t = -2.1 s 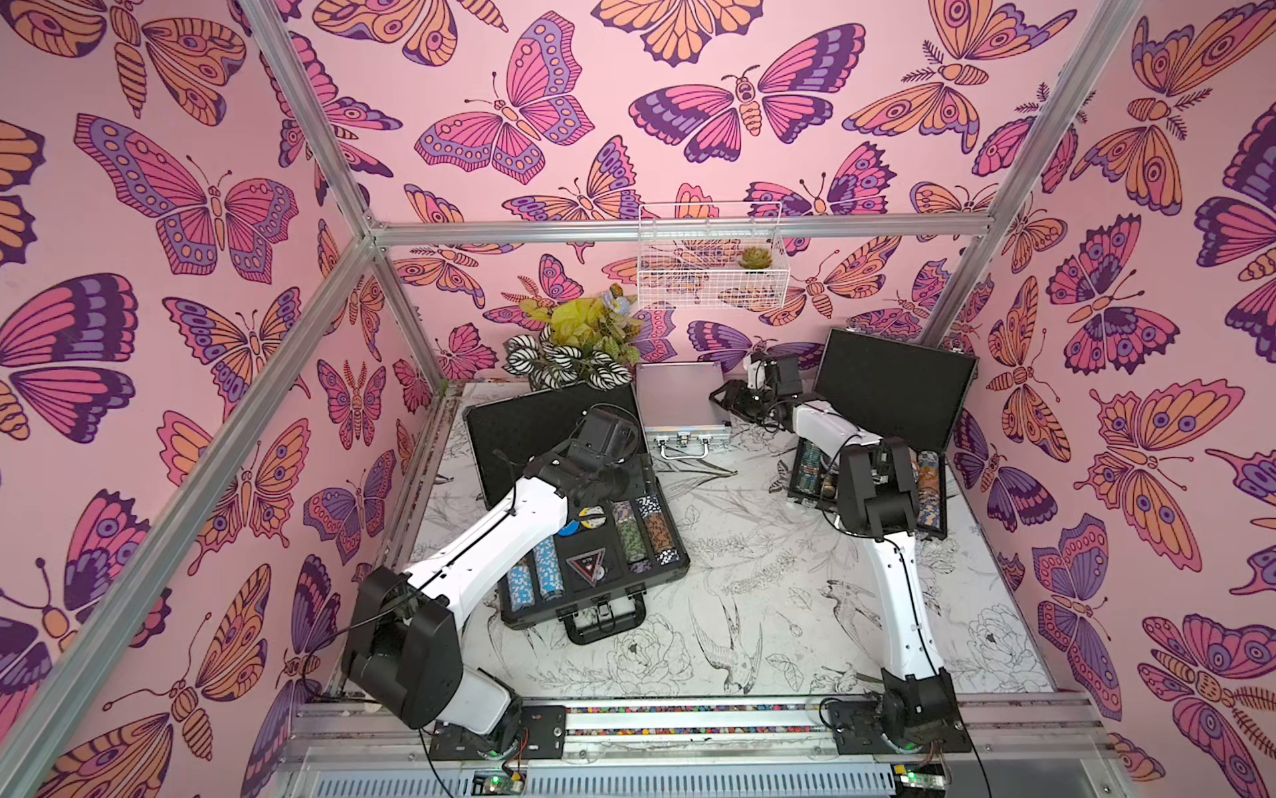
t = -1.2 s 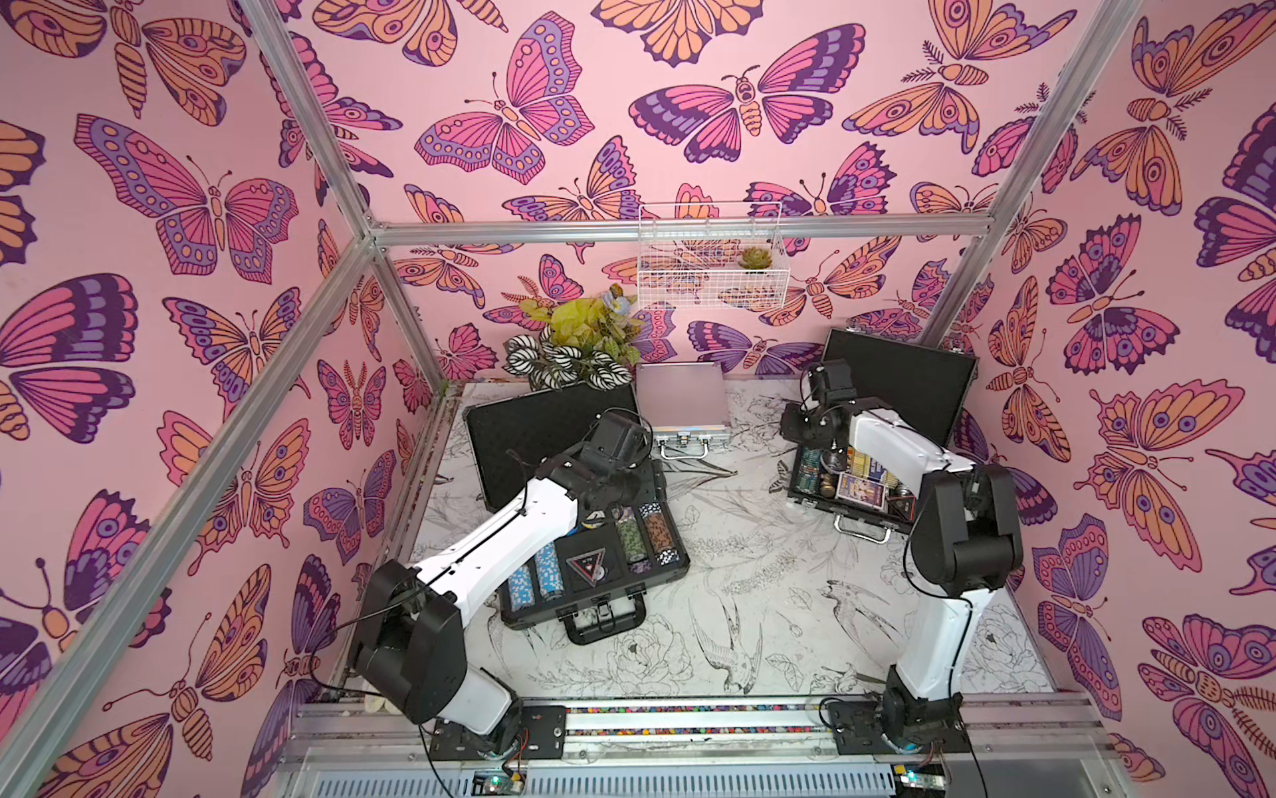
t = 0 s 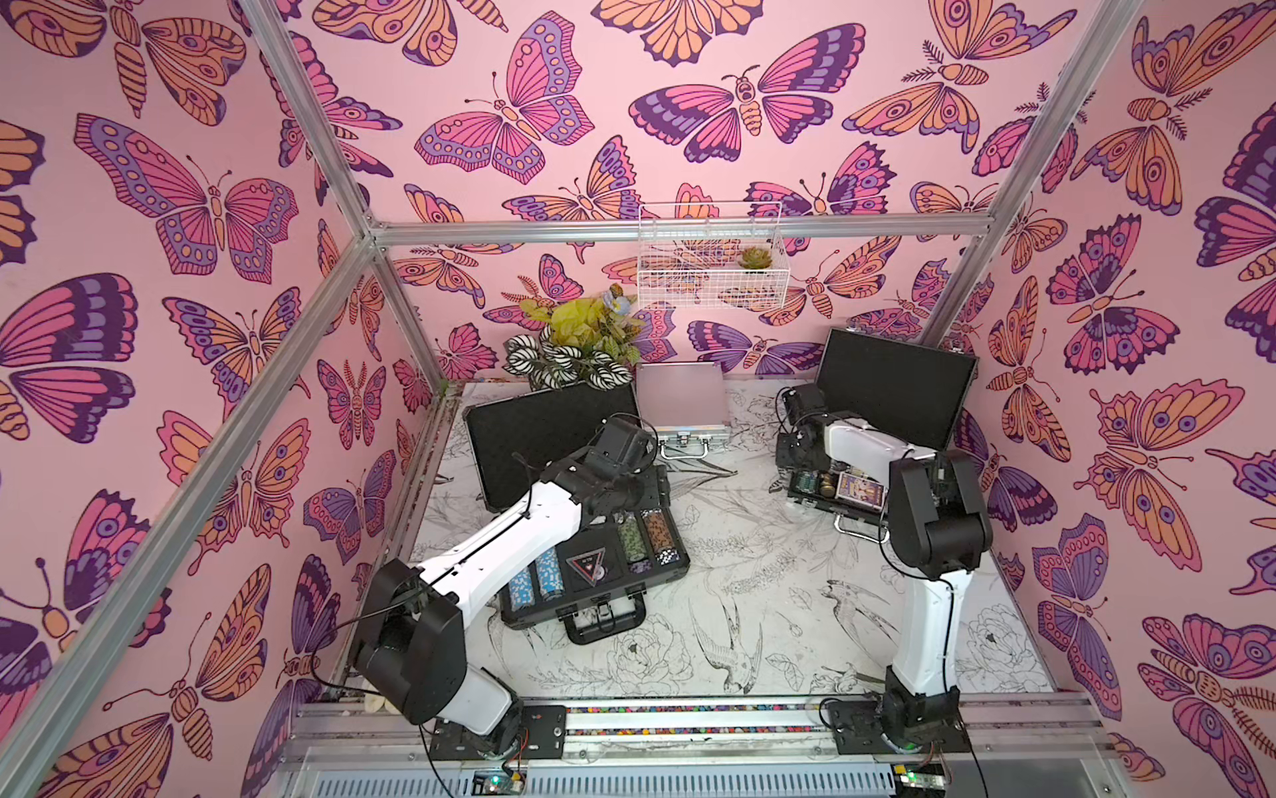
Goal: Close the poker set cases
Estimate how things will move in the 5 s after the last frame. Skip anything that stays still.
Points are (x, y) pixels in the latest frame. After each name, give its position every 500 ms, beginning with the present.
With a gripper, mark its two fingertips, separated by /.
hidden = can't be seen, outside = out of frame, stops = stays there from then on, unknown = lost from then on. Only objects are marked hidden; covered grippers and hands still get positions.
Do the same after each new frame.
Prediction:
dark poker case with silver handle: (881, 433) (861, 437) (833, 441) (827, 441) (821, 441) (821, 441) (821, 441) (822, 441) (823, 442) (828, 446) (835, 456)
robot's right gripper: (790, 459)/(794, 459) (781, 476)/(783, 476) (760, 487)/(763, 487) (747, 490)/(751, 491) (734, 489)/(752, 490) (748, 451)/(768, 455) (748, 427)/(765, 428) (746, 427)/(758, 427) (745, 426)/(749, 426) (749, 426)/(752, 427) (757, 442)/(760, 443)

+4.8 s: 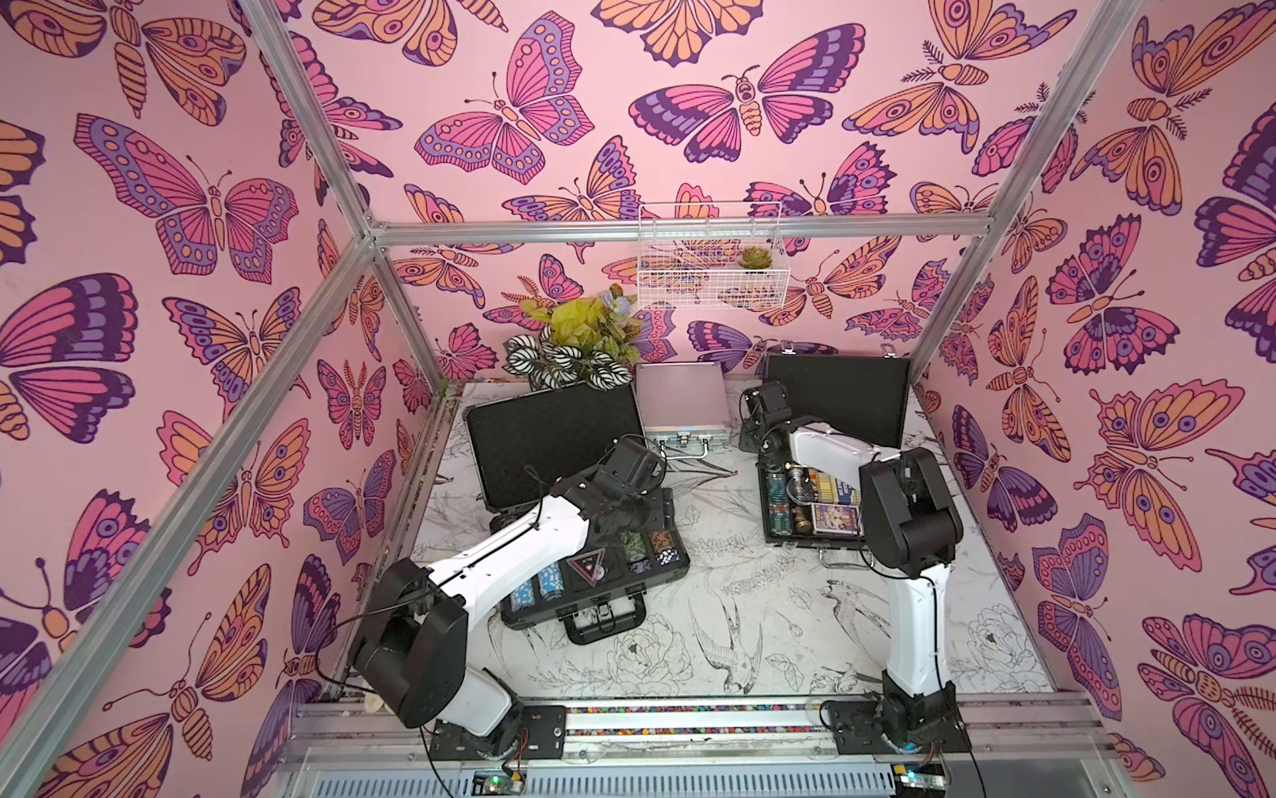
dark poker case with silver handle: (835, 451) (835, 463) (835, 471) (835, 471) (835, 471) (835, 471) (835, 471) (834, 471) (831, 471) (812, 472) (799, 474)
robot's right gripper: (757, 434)/(760, 435) (756, 448)/(759, 449) (752, 454)/(756, 455) (744, 450)/(762, 456) (772, 422)/(794, 431) (890, 468)/(915, 488) (909, 507)/(932, 532) (908, 509)/(927, 533) (902, 508)/(919, 531) (884, 515)/(902, 537) (867, 521)/(887, 543)

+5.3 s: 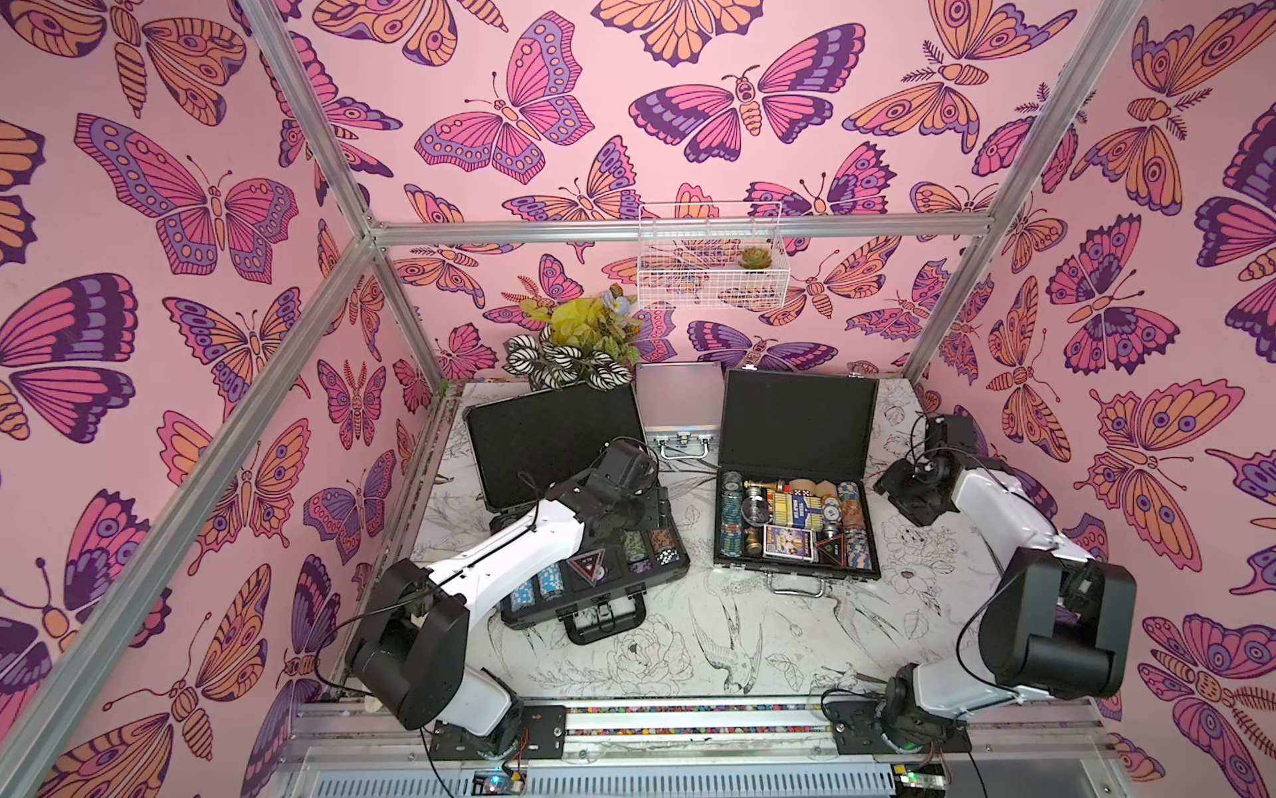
dark poker case with silver handle: (795, 475) (795, 475) (795, 475) (795, 475) (795, 475) (797, 473) (797, 476) (801, 485) (805, 493) (805, 499) (805, 505)
robot's left gripper: (633, 511)/(670, 508) (633, 512)/(669, 509) (635, 513)/(671, 511) (634, 514)/(670, 511) (630, 519)/(667, 516) (627, 520)/(664, 517) (639, 517)/(675, 516) (663, 485)/(698, 482) (673, 466)/(706, 461) (679, 455)/(713, 450) (682, 462)/(716, 457)
robot's right gripper: (876, 487)/(898, 508) (811, 398)/(825, 418) (789, 370)/(795, 390) (793, 360)/(798, 379) (793, 362)/(796, 373) (794, 365)/(795, 371) (802, 375)/(803, 380) (810, 395)/(811, 400) (823, 423)/(824, 428) (827, 437)/(831, 448) (824, 447)/(831, 460)

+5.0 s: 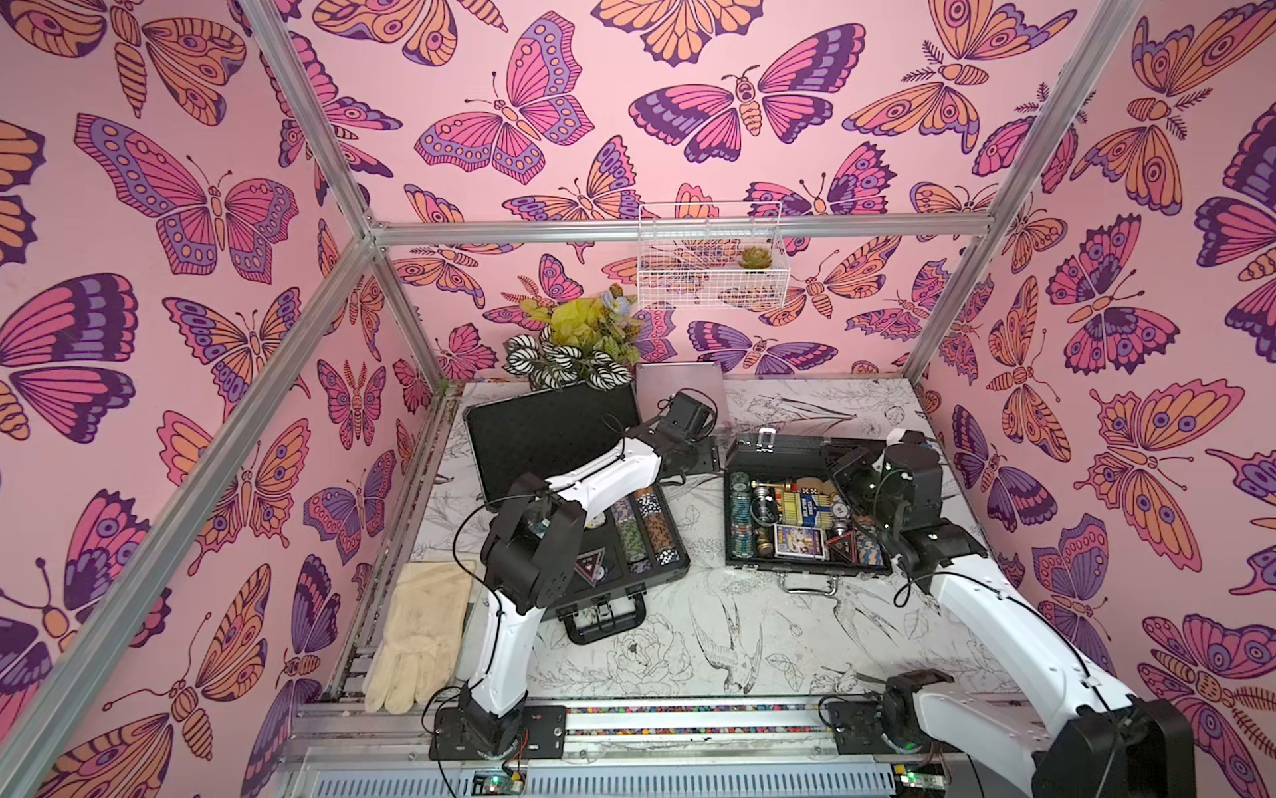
robot's left gripper: (683, 461)/(716, 457) (679, 464)/(713, 461) (684, 474)/(718, 471) (686, 479)/(720, 477) (695, 492)/(730, 492) (693, 507)/(728, 508) (689, 509)/(723, 511) (716, 527)/(745, 533) (723, 536)/(746, 539) (723, 546)/(745, 548) (727, 561)/(748, 562)
robot's right gripper: (825, 446)/(832, 459) (821, 469)/(831, 483) (812, 493)/(827, 511) (810, 522)/(828, 541) (807, 524)/(823, 537) (760, 489)/(769, 493) (740, 511)/(745, 513) (742, 510)/(746, 511) (760, 509)/(763, 511) stops

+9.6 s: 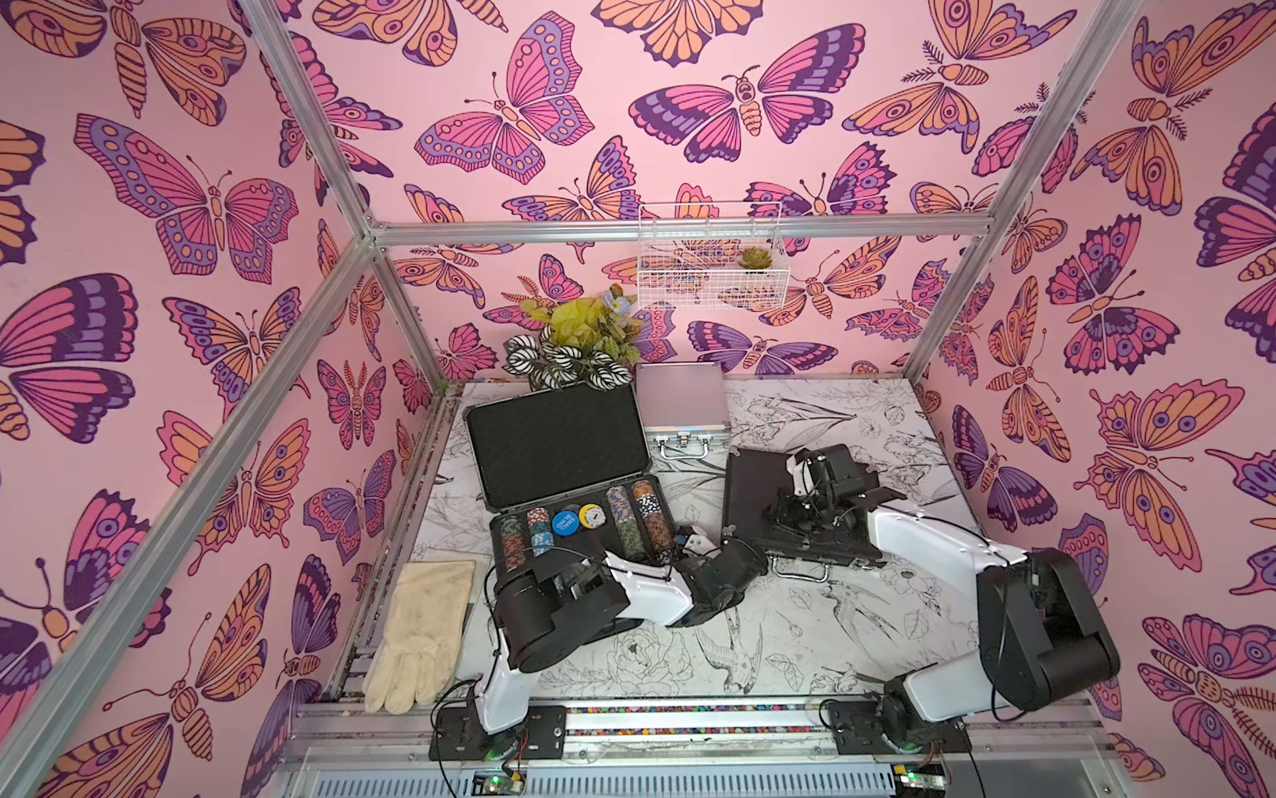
robot's right gripper: (762, 513)/(767, 515) (762, 513)/(767, 515) (769, 490)/(774, 492) (775, 473)/(780, 475) (764, 496)/(768, 497) (754, 512)/(758, 513) stops

